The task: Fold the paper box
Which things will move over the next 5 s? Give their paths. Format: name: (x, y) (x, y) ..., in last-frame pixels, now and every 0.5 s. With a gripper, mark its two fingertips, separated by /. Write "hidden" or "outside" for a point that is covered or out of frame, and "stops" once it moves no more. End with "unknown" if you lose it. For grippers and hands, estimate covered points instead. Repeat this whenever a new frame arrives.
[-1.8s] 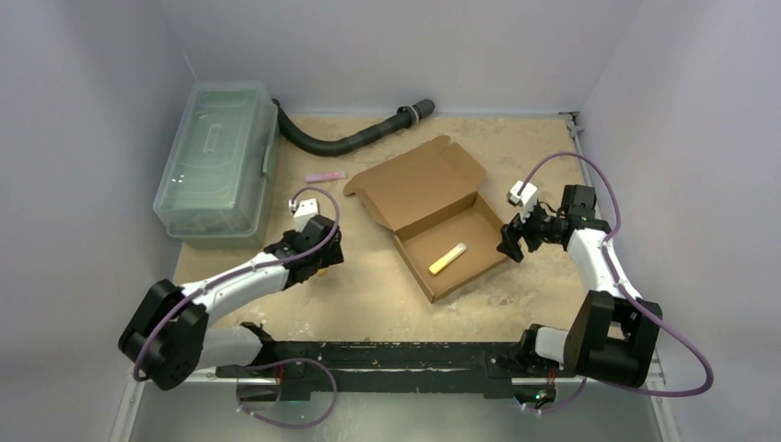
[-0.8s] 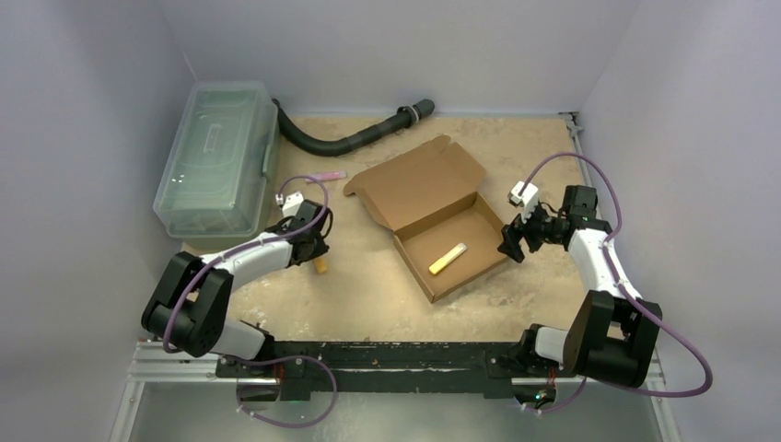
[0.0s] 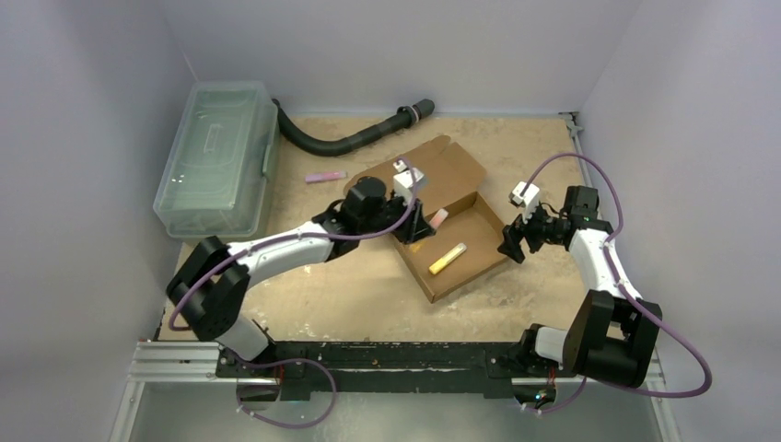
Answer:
orange highlighter: (428, 230) (442, 251) (441, 250) (441, 250) (441, 250) (441, 250) (441, 250) (441, 250) hidden hidden (441, 250)
pink highlighter: (326, 177) (326, 177) (326, 177) (326, 177) (326, 177) (326, 177) (326, 184) (381, 207) (435, 235) (458, 260) (465, 272)
robot's left gripper: (429, 226)/(434, 230) (432, 222)/(448, 234) (351, 181)/(370, 169) (337, 178)/(353, 162) (328, 186)/(341, 168) (324, 179)/(330, 170) (326, 193)/(331, 189) (371, 191)/(376, 193) (439, 245)/(444, 249) (438, 245)/(450, 259) (364, 203)/(395, 217)
robot's right gripper: (498, 248)/(515, 225) (498, 248)/(515, 226) (498, 248)/(515, 226) (499, 249)/(516, 226) (499, 248)/(516, 225) (499, 248)/(516, 225) (501, 248)/(518, 225) (500, 248)/(518, 225) (502, 244)/(521, 219) (504, 241)/(524, 216) (512, 207)/(540, 182)

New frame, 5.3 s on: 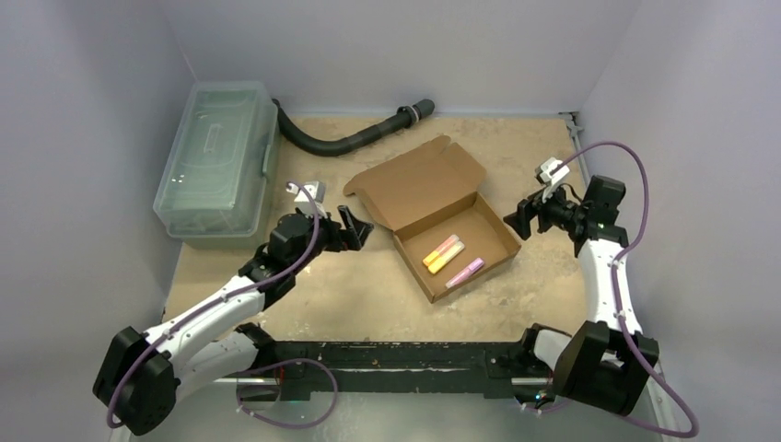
brown cardboard box: (434, 219) (434, 219) (434, 219) (435, 218) (435, 217) (430, 216) (431, 218) (431, 221) (428, 230) (428, 235) (428, 237)
yellow highlighter: (447, 256) (447, 256) (447, 256) (444, 260) (438, 268) (425, 276) stops
orange highlighter: (441, 250) (441, 250) (441, 250) (439, 254) (433, 260) (422, 266) stops
pink highlighter: (465, 272) (465, 272) (465, 272) (462, 277) (454, 285) (437, 295) stops
robot's left gripper: (341, 222)/(371, 224) (339, 224)/(355, 207) (354, 199)/(365, 182) (368, 198)/(370, 197) (370, 186)/(371, 186) (370, 183)/(371, 183) (373, 184)/(375, 185) (373, 188)/(374, 189) (336, 178)/(370, 191) (380, 129)/(404, 161) (414, 171)/(424, 190)
robot's right gripper: (504, 217)/(528, 197) (502, 226)/(526, 209) (499, 229)/(522, 213) (499, 229)/(522, 213) (497, 233)/(519, 218) (496, 222)/(514, 205) (491, 194)/(505, 180) (495, 181)/(495, 180) (496, 191)/(496, 191) (495, 196)/(495, 196) (494, 198)/(494, 197)

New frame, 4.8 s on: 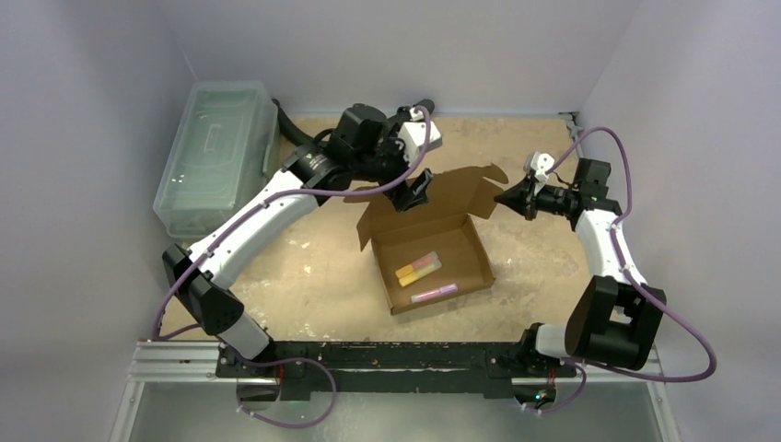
robot's left gripper: (412, 168)/(427, 198) (418, 177)/(419, 179) (420, 178)/(421, 180) (421, 178)/(422, 180) (421, 176)/(423, 179) (319, 165)/(348, 174) (356, 233)/(359, 233) (387, 236)/(391, 237) (383, 240)/(386, 242) (378, 245)/(382, 246) (377, 246)/(380, 247)
robot's right gripper: (494, 197)/(495, 197) (494, 198)/(494, 198) (492, 201)/(493, 198) (481, 206)/(484, 201) (487, 192)/(487, 192) (493, 188)/(493, 188) (493, 188)/(494, 187) (492, 189)/(492, 189) (490, 193)/(490, 193) (487, 201)/(488, 200) (481, 202)/(483, 200)

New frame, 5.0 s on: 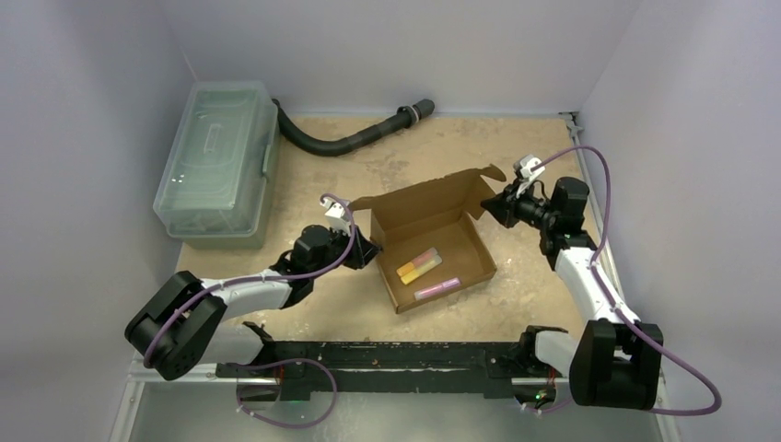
brown cardboard box: (430, 237) (428, 236) (426, 233) (423, 231) (420, 233) (417, 236) (414, 238) (415, 225) stops
yellow highlighter: (421, 270) (421, 270) (421, 270) (419, 272) (414, 275) (411, 275) (406, 275) (404, 262) stops
orange highlighter: (417, 261) (416, 261) (416, 261) (414, 263) (410, 267) (407, 267) (403, 266) (402, 253) stops
pink highlighter: (437, 288) (436, 289) (436, 289) (433, 291) (428, 293) (425, 294) (421, 294) (414, 281) (414, 281) (416, 281) (420, 280)
robot's left gripper: (377, 246)/(380, 247) (377, 246)/(380, 247) (376, 245)/(379, 246) (375, 245)/(378, 246) (375, 246)/(378, 247) (375, 248)/(378, 248) (376, 248)/(380, 249) (363, 241)/(373, 244) (343, 241)/(348, 241) (359, 247)/(362, 247) (365, 250)/(368, 250)
robot's right gripper: (481, 202)/(483, 200) (476, 203)/(481, 199) (471, 201)/(479, 194) (472, 198)/(474, 197) (467, 204)/(469, 202) (462, 208)/(464, 206) (464, 206)/(465, 206) (473, 200)/(473, 200) stops

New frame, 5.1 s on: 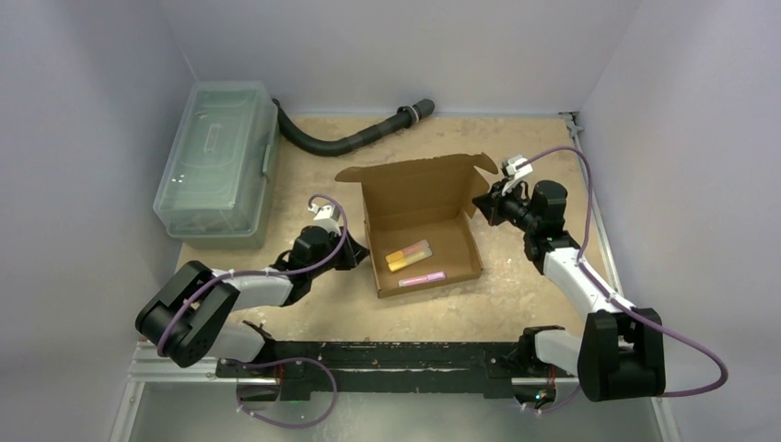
brown cardboard box: (421, 223) (422, 222) (423, 221) (423, 226) (425, 232) (428, 238) (427, 240) (428, 244) (433, 247) stops
pink highlighter: (421, 280) (424, 279) (427, 277) (429, 275) (432, 270) (438, 275) (437, 274) (437, 274) hidden hidden hidden
robot's left gripper: (366, 250)/(369, 250) (370, 250)/(373, 250) (371, 251)/(374, 250) (372, 251)/(374, 251) (372, 250)/(375, 250) (358, 236)/(365, 236) (377, 200)/(386, 202) (397, 228)/(404, 230) (412, 231)/(420, 235) (412, 243)/(420, 247) (360, 221)/(382, 226)
robot's right gripper: (472, 200)/(472, 199) (471, 199)/(472, 199) (469, 197)/(469, 197) (468, 200)/(469, 200) (469, 206)/(469, 206) (468, 213)/(469, 212) (466, 220)/(471, 218) (480, 224)/(502, 212) (536, 253)/(555, 238) (494, 269)/(502, 247) (460, 251)/(461, 250)

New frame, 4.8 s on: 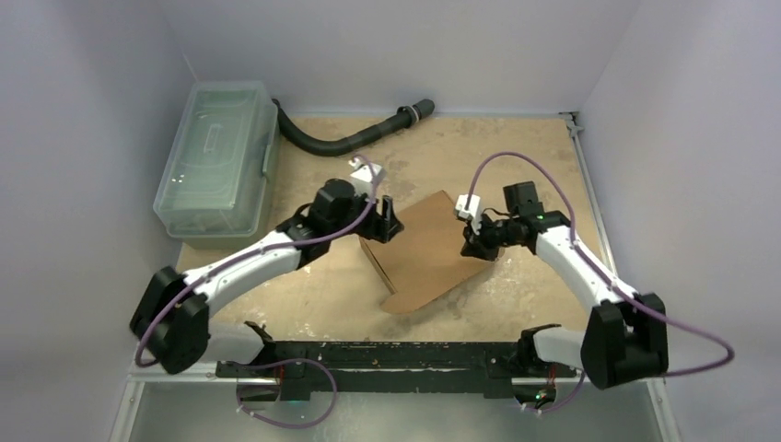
brown cardboard box: (431, 250) (431, 250) (429, 245) (420, 217) stops
robot's left gripper: (382, 217)/(401, 226) (350, 250)/(373, 249) (364, 251)/(384, 247) (364, 220)/(381, 215) (347, 211)/(369, 210) (354, 188)/(382, 191) (368, 179)/(392, 186) (375, 184)/(396, 191) (384, 190)/(398, 194) (382, 199)/(396, 202) (378, 207)/(394, 207)
robot's right gripper: (461, 253)/(462, 251) (462, 249)/(463, 241) (463, 281)/(463, 281) (456, 237)/(457, 235) (454, 255)/(454, 226) (447, 242)/(454, 211) (464, 238)/(480, 237) (442, 228)/(449, 234) (440, 224)/(442, 226) (442, 223)/(445, 226) (446, 222)/(447, 222)

